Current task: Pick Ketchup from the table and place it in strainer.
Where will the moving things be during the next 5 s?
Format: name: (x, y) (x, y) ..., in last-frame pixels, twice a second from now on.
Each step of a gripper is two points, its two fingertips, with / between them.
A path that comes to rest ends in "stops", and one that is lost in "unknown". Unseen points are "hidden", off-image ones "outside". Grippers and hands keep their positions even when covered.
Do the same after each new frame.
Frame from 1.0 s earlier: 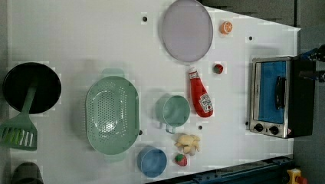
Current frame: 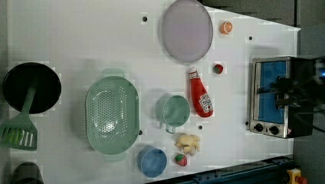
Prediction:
red ketchup bottle: (201, 95) (201, 95) (201, 95) (201, 95) (199, 96) (212, 98) (211, 99) (204, 100) (173, 104) (125, 110) (111, 117)
black robot gripper: (257, 91)/(275, 103) (223, 99)/(237, 100) (213, 95)/(227, 96) (199, 101)/(213, 100) (193, 104)/(209, 102) (206, 106)/(223, 104) (205, 109)/(222, 106) (197, 110)/(216, 107) (165, 116)/(186, 114) (116, 122)/(138, 121) (102, 123)/(121, 123)

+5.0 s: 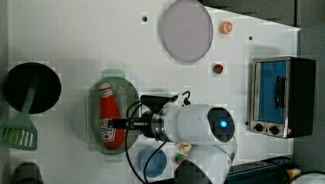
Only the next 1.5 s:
black robot gripper: (101, 124)/(119, 124) (161, 86)/(181, 94) (242, 64)/(260, 83) (282, 67)/(295, 91)

